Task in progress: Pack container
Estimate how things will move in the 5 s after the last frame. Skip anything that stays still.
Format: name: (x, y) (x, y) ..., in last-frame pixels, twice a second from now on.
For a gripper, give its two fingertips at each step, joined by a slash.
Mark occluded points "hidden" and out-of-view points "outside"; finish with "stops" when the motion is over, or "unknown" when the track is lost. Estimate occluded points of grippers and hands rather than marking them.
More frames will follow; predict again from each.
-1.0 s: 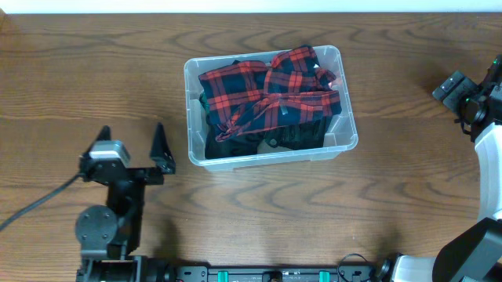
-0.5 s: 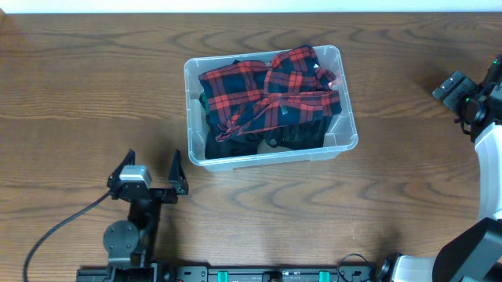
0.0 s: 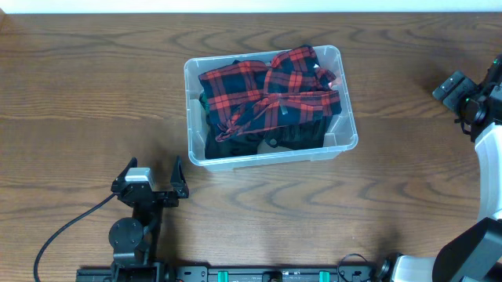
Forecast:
robot's right gripper: (447, 85)/(480, 112) (447, 85)/(480, 112) (447, 85)/(480, 112) (420, 76)/(465, 96) (387, 133)/(437, 133) (366, 156)/(412, 149) (358, 160)/(401, 153) stops

